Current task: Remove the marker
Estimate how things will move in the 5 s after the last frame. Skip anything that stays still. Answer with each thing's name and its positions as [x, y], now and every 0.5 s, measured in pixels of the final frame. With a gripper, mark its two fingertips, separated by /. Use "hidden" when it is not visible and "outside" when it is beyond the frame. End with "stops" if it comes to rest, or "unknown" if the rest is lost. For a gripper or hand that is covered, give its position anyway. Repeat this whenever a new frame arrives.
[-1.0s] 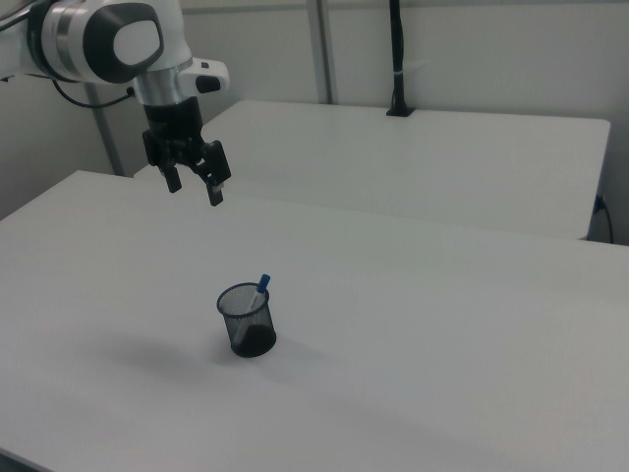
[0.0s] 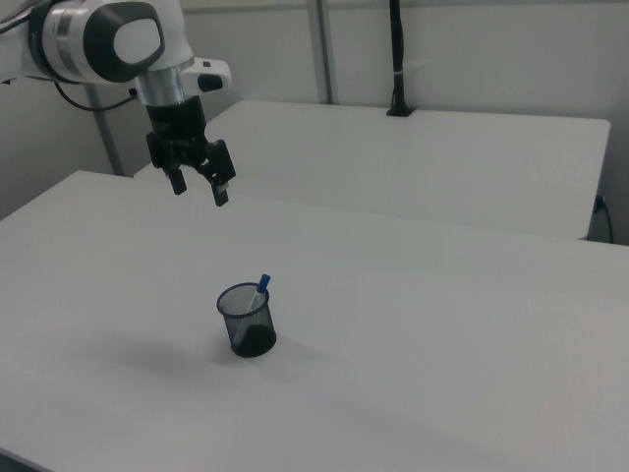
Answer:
blue and white marker: [251, 311] [251, 311] [251, 311] [251, 311] [252, 311] [253, 311] [254, 312] [239, 294] [222, 275] [206, 269] [192, 288]
gripper: [223, 203]/[185, 193] [260, 223]/[217, 215] [276, 261]/[241, 256] [281, 276]/[255, 272] [269, 282]/[245, 279] [268, 286]/[252, 284] [264, 284]/[256, 283] [264, 261]/[256, 260] [251, 233]/[243, 232] [209, 239]/[201, 239] [188, 266]/[181, 265]

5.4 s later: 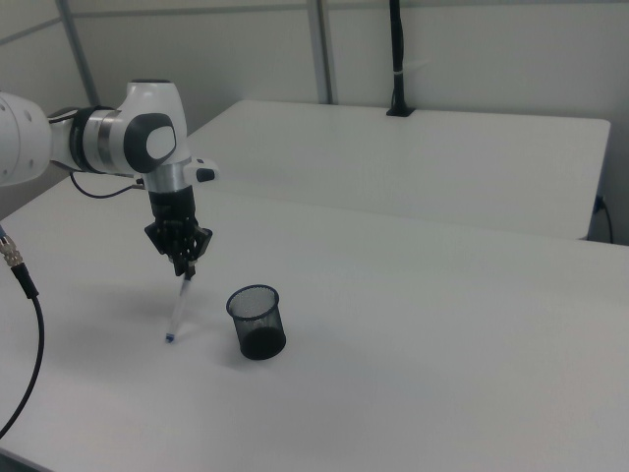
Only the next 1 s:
blue and white marker: [180, 304] [180, 312] [181, 317]
gripper: [192, 276]/[182, 275] [206, 261]/[171, 256] [202, 209]/[163, 204]

